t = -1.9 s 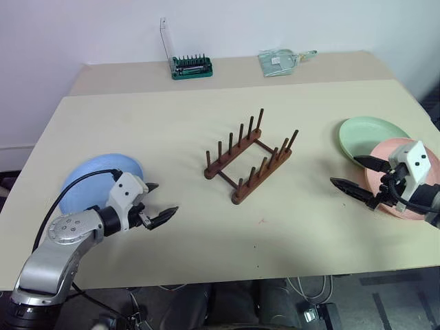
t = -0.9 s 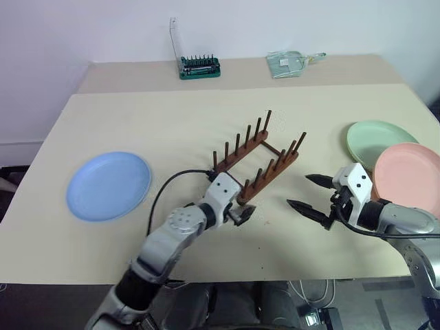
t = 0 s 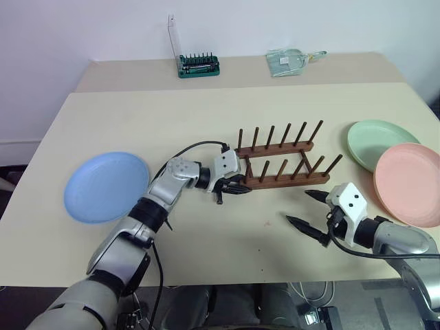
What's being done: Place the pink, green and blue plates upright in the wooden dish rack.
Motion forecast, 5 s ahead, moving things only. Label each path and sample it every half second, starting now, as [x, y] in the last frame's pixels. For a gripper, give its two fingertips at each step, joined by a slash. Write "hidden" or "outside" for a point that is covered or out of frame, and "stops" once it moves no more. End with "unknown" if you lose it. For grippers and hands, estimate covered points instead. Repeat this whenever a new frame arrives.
wooden dish rack: [283, 157] [279, 156] [281, 155] [282, 145] [283, 141] stops
pink plate: [415, 184] [405, 179] [407, 179] [404, 178] [404, 178] [402, 177] [402, 147] [386, 98] [358, 88] [334, 102] [332, 118]
green plate: [386, 148] [376, 144] [378, 144] [376, 144] [376, 144] [376, 144] [378, 144] [381, 142] stops
left gripper: [252, 190]/[245, 177] [241, 194]/[234, 168] [245, 202]/[241, 190] [252, 181]/[245, 173] [260, 188]/[254, 178] [268, 198]/[263, 186] [270, 199]/[265, 186] [269, 199]/[264, 186] [269, 197]/[263, 185] stops
right gripper: [285, 216]/[305, 191] [299, 207]/[311, 192] [308, 189]/[310, 186] [310, 173]/[314, 170] [336, 178]/[351, 166] [359, 190]/[373, 180] [369, 174]/[375, 170] [362, 129]/[370, 124] [354, 101]/[360, 99] [344, 91]/[348, 90] [363, 95]/[383, 88]

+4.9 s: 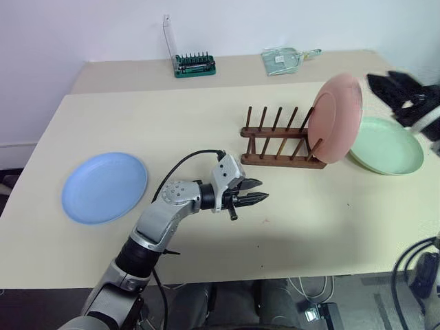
wooden dish rack: [285, 140] [276, 139] [275, 139] [274, 139] [273, 139] [272, 139] [273, 139] [272, 139] [274, 139] [277, 139] [273, 138]
pink plate: [335, 118] [319, 115] [318, 115] [317, 115] [316, 115] [315, 114] [317, 115] [316, 115] [319, 116] [323, 117] [319, 115]
green plate: [385, 146] [369, 141] [344, 105] [318, 70] [299, 64] [289, 97] [284, 113] [283, 114] [286, 115] [289, 115] [284, 114]
blue plate: [104, 188] [98, 192] [97, 193] [96, 194] [94, 194] [93, 195] [94, 194] [94, 192] [100, 185] [106, 178] [151, 134]
left gripper: [269, 195]/[263, 183] [270, 194]/[264, 182] [262, 189]/[256, 178] [254, 185]/[248, 174] [248, 183]/[241, 172] [248, 184]/[239, 172] [215, 159]/[197, 151] [110, 125]/[77, 130] [103, 156]/[80, 160] [95, 188]/[82, 189] [120, 144]/[117, 150]
right gripper: [366, 74]/[388, 71] [347, 177]/[364, 159] [332, 127]/[345, 115] [316, 76]/[325, 72] [301, 59]/[307, 58] [288, 82]/[298, 79] [277, 81]/[298, 65] [255, 94]/[273, 65] [242, 114]/[257, 86] [229, 135]/[241, 108] [211, 159]/[216, 124]

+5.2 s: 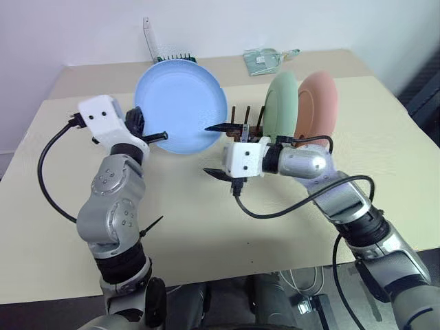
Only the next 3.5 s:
wooden dish rack: [269, 138] [269, 138] [261, 138] [260, 137] [260, 137] [262, 137] [265, 137] [268, 138]
pink plate: [315, 114] [314, 114] [305, 112] [304, 112] [304, 111] [306, 112] [310, 112] [313, 113]
green plate: [280, 113] [279, 113] [271, 112] [270, 112] [270, 111] [272, 112] [275, 112] [278, 113]
blue plate: [180, 107] [198, 97] [203, 78] [217, 84] [232, 90] [237, 97] [240, 105] [244, 113]
left gripper: [139, 107]/[140, 115] [153, 95]/[154, 104] [16, 60]/[1, 82] [98, 112]/[82, 118] [181, 164]/[164, 154] [199, 176]/[182, 163] [201, 178]/[186, 165] [190, 189]/[175, 177]
right gripper: [203, 169]/[204, 129] [208, 147]/[203, 140] [206, 129]/[203, 122] [216, 109]/[216, 104] [226, 88]/[230, 86] [240, 96]/[247, 89] [259, 115]/[270, 101] [306, 177]/[318, 162]

